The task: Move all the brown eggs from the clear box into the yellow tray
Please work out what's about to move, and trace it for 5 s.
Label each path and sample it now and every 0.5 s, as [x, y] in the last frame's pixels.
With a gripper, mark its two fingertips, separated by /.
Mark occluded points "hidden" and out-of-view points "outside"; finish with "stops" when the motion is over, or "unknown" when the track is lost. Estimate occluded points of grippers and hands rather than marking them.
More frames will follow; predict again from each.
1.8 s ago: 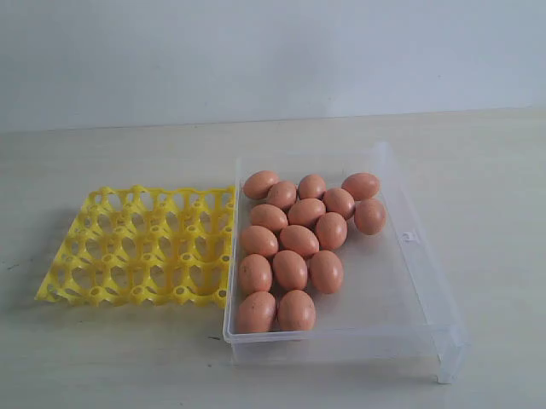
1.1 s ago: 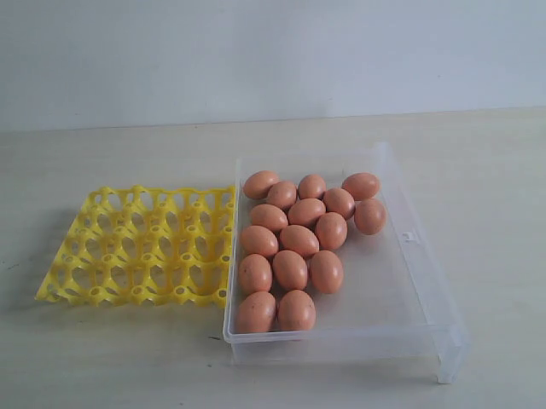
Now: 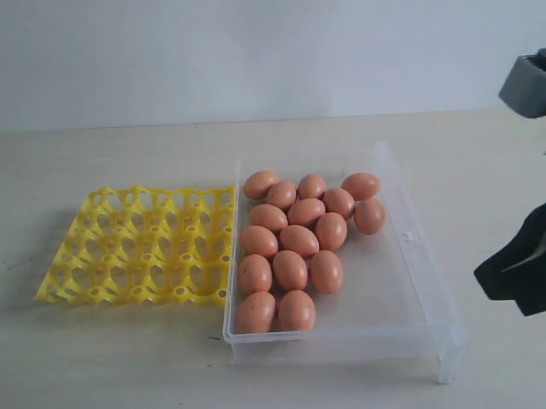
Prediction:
brown egg: [326, 272] [326, 272] [326, 272] [326, 272] [331, 274] [328, 275] [323, 276] [322, 273] [304, 234] [276, 178] hidden
brown egg: [290, 270] [290, 270] [290, 270] [290, 270] [287, 276] [286, 285] [287, 292] stops
brown egg: [296, 313] [296, 313] [296, 313] [296, 313] [293, 317] [305, 322] [317, 325] [316, 321] stops
robot's right gripper: [486, 281]/[489, 279] [263, 233]/[313, 204] [277, 257]/[317, 230] [304, 252]/[341, 235] [298, 263]/[334, 246] [299, 287]/[336, 270] [292, 276]/[329, 261] [294, 271]/[322, 258] [286, 230]/[314, 215] [164, 156]/[202, 137] [60, 159]/[100, 144]

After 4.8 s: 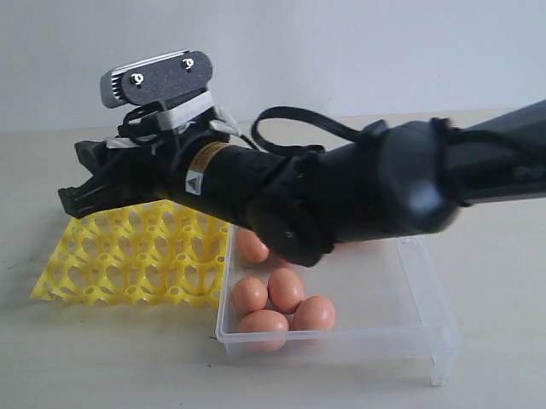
robot's right gripper: [78, 152]/[120, 136] [73, 166]/[108, 155] [78, 167]/[111, 158] [86, 172]/[118, 162] [87, 166]/[117, 156] [80, 165]/[118, 151] [84, 144]/[123, 129] [214, 172]/[233, 158] [301, 216]/[326, 206] [264, 230]/[298, 219] [265, 249]/[299, 238]

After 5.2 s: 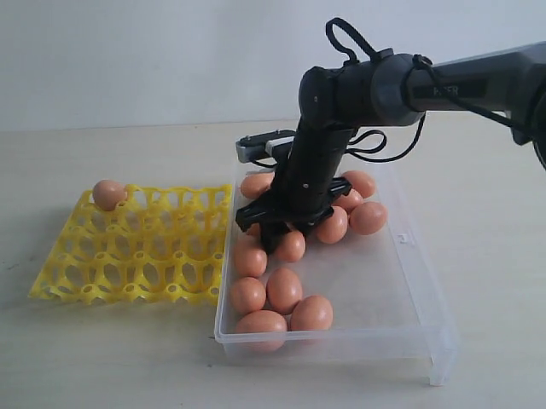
brown egg: [289, 245] [250, 123] hidden hidden hidden [144, 192] stops
robot's right gripper: [266, 248]/[296, 237] [217, 116]/[253, 103] [119, 142]/[156, 133] [121, 170]/[156, 162] [121, 170]/[156, 162] [117, 169]/[159, 160] [156, 166]/[167, 161] [280, 217]/[309, 197] [272, 262]/[308, 249] [226, 172]/[266, 161] [185, 116]/[225, 111]

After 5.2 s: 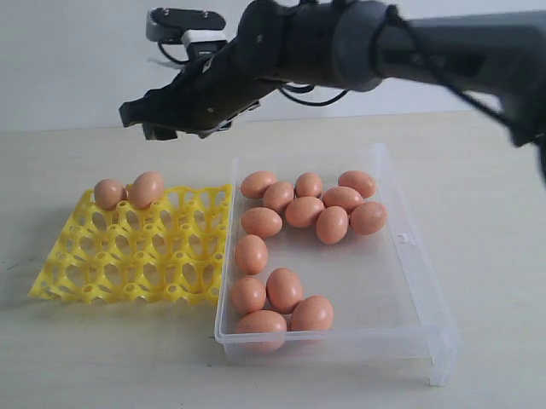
brown egg: [284, 291] [284, 291] [284, 291] [284, 291] [284, 291] [284, 291] [284, 291] [286, 289] [289, 287] [288, 267] [286, 241]
brown egg: [311, 318] [311, 318] [311, 318] [311, 318] [311, 318] [311, 318] [311, 318] [312, 319] [307, 319] [302, 318] [299, 316]
robot's right gripper: [146, 131]/[185, 126] [129, 160]/[170, 159] [122, 174]/[164, 178] [131, 176]/[146, 177] [140, 160]/[179, 149] [263, 207]/[299, 186] [275, 256]/[311, 240] [255, 275]/[292, 261] [261, 290]/[297, 273] [259, 289]/[293, 272] [256, 264]/[285, 247]

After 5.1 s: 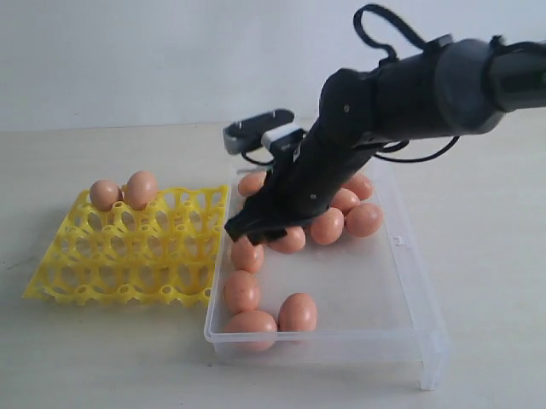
brown egg: [286, 236] [213, 133] [168, 160] [171, 183] [171, 183] [172, 185] [174, 188] stops
robot's right gripper: [250, 236]/[280, 219] [175, 115]/[213, 106] [138, 141]/[173, 138] [144, 164]/[177, 162] [144, 164]/[177, 162] [145, 169]/[178, 166] [132, 150]/[172, 147] [138, 125]/[179, 116] [188, 177]/[226, 161] [293, 216]/[315, 202] [291, 299]/[325, 282]

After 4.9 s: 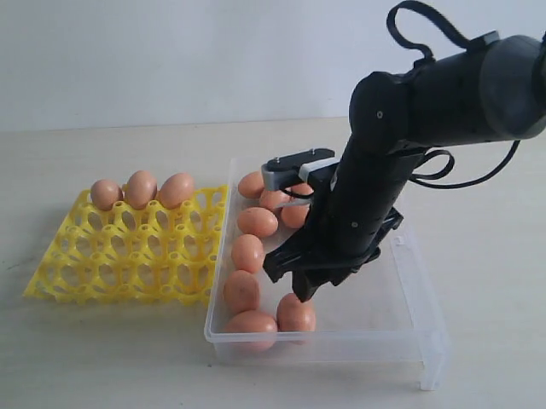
brown egg: [296, 316] [296, 316] [301, 315] [296, 296] [249, 203] [211, 136] [210, 167] [209, 179] [207, 181] stops
robot's right gripper: [296, 293]/[330, 278] [269, 304]/[305, 286] [272, 309]/[307, 291] [271, 306]/[301, 288] [212, 103]/[250, 90] [179, 117]/[213, 110] [185, 151]/[217, 145] [189, 169]/[220, 164] [186, 162]/[217, 159] [182, 164]/[213, 161] [178, 164]/[216, 160]

